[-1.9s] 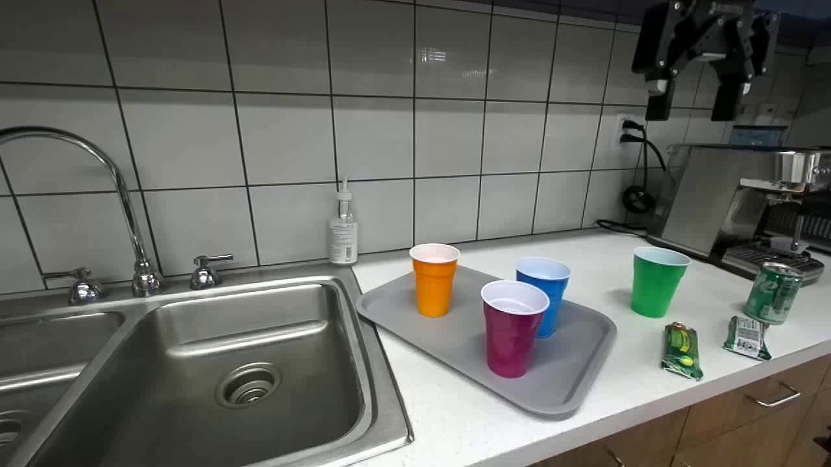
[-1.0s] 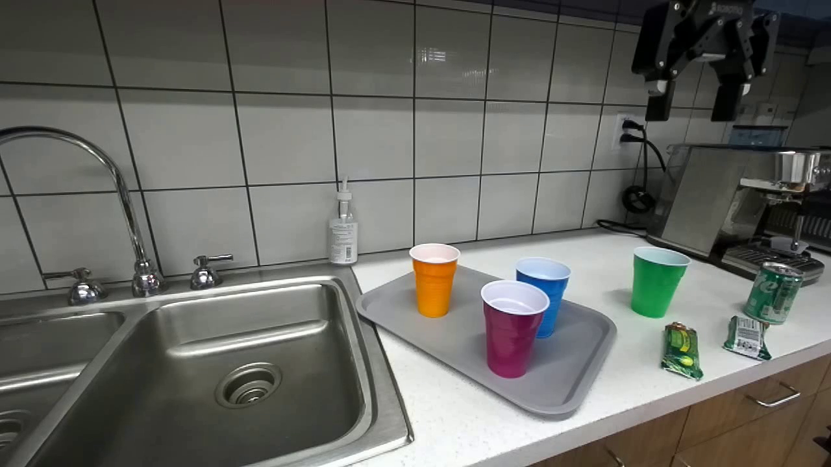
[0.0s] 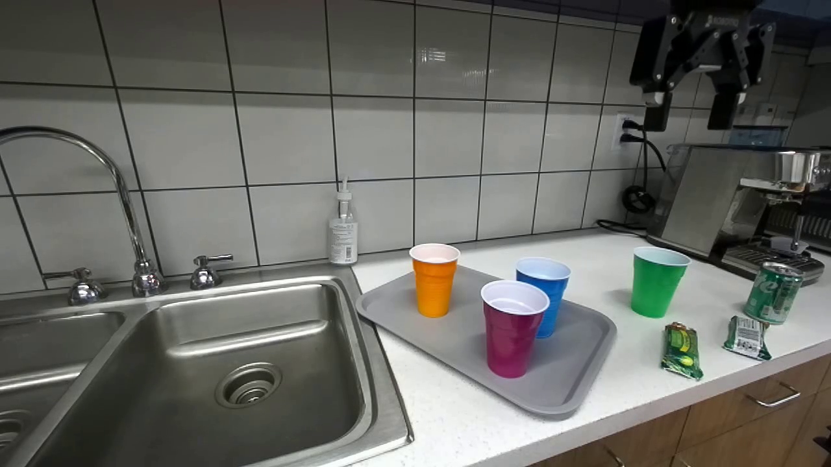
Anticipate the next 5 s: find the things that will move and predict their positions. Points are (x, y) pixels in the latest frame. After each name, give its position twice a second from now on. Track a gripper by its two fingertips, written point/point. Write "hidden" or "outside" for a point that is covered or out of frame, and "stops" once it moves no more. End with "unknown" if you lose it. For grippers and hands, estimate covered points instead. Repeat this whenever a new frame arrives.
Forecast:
blue plastic cup: (541, 296) (541, 296) (541, 296) (541, 296) (541, 296) (541, 296) (541, 295) (539, 293) (538, 291) (534, 282) (530, 266)
gripper: (713, 129)/(658, 131) (688, 153)/(636, 158) (658, 183)/(609, 188) (635, 217)/(589, 224) (617, 238)/(575, 247) (600, 251)/(560, 262) (586, 261)/(547, 272) (571, 272)/(551, 277) (559, 274)/(557, 275) (552, 263)/(550, 263) (549, 248)/(547, 249)

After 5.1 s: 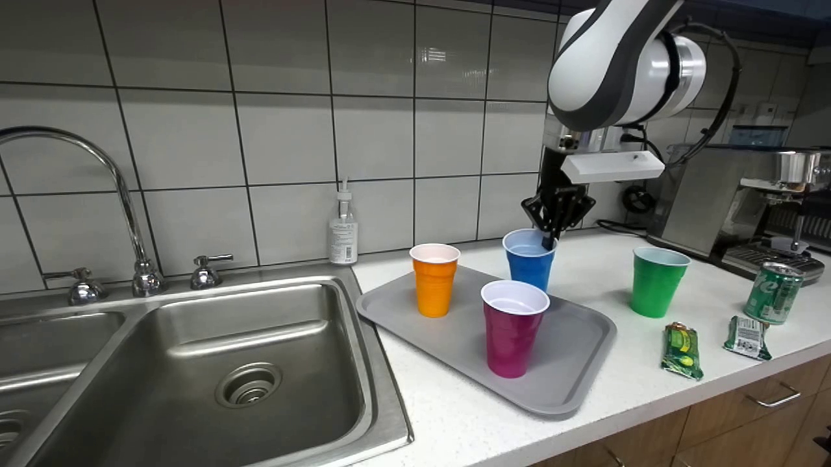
blue plastic cup: (530, 263) (538, 246) (542, 233) (545, 233) (545, 237) (543, 243) (543, 249) (547, 257) stops
gripper: (550, 247)/(548, 247) (558, 232)/(556, 232) (564, 219)/(562, 219) (568, 222)/(566, 222) (566, 228)/(564, 228) (564, 234)/(562, 234) (563, 239)/(561, 239) (571, 242)/(554, 240) (584, 238)/(542, 234) (581, 229)/(537, 225) (574, 223)/(527, 222)

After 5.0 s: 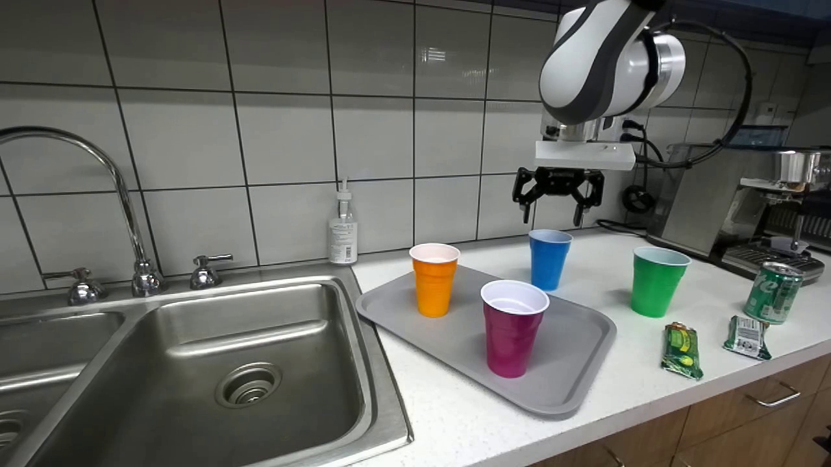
orange plastic cup: (434, 278) (434, 278) (434, 278) (434, 278) (434, 278) (434, 278) (434, 278) (434, 278) (434, 275) (436, 260) (440, 238)
gripper: (574, 223)/(527, 222) (569, 216)/(521, 217) (570, 218)/(523, 219) (549, 226)/(502, 226) (522, 233)/(476, 233) (500, 241)/(456, 241) (482, 252)/(439, 252) (472, 264)/(440, 265) (457, 266)/(450, 267) (448, 259)/(447, 259) (446, 232)/(444, 232)

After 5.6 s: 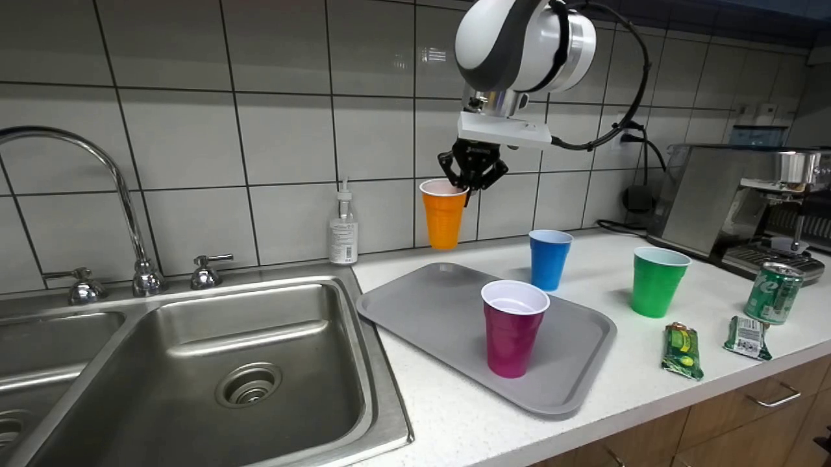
orange plastic cup: (444, 211) (457, 206) (468, 205) (483, 204) (506, 198) (526, 196) (547, 192) (570, 191) (592, 193) (612, 194) (626, 194)
gripper: (462, 205)/(461, 204) (476, 199)/(475, 199) (488, 198)/(486, 198) (503, 197)/(502, 197) (527, 190)/(526, 190) (547, 188)/(545, 188) (568, 183)/(567, 183) (593, 184)/(591, 184) (616, 186)/(615, 185) (636, 186)/(635, 186) (649, 187)/(648, 187)

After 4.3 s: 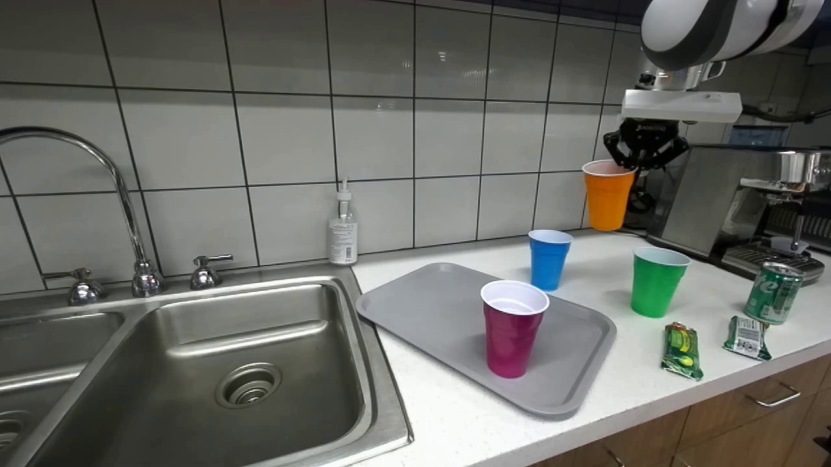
orange plastic cup: (608, 193) (621, 194) (634, 196) (637, 200) (631, 205) (620, 214) (606, 224) (591, 235) (584, 238) stops
gripper: (630, 186)/(629, 186) (645, 186)/(644, 186) (657, 189)/(656, 189) (660, 192)/(659, 192) (653, 199)/(652, 199) (641, 208)/(640, 208) (628, 220)/(626, 220) (609, 231)/(608, 230) (600, 234)/(599, 234) (605, 236)/(590, 233) (615, 228)/(580, 222)

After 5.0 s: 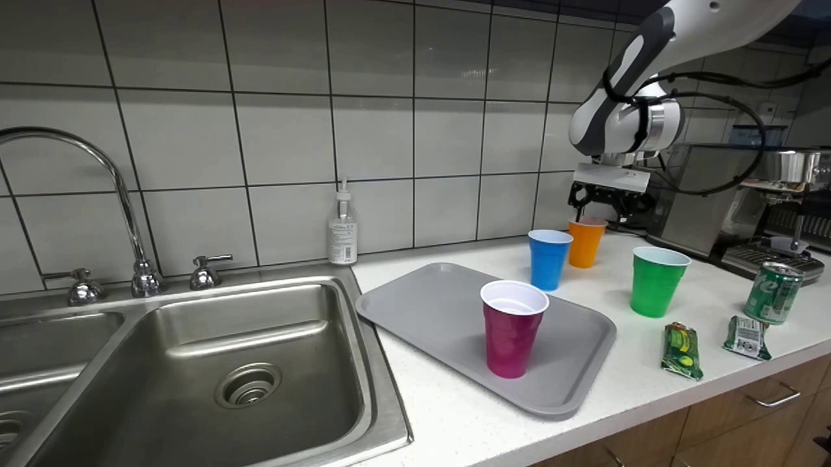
gripper: (615, 228)/(580, 222) (619, 219)/(579, 213) (616, 220)/(574, 214) (604, 220)/(559, 215) (571, 223)/(525, 220) (544, 236)/(495, 234) (549, 244)/(496, 244) (583, 267)/(526, 270) (621, 293)/(562, 299) (621, 302)/(562, 308) (599, 295)/(542, 301)

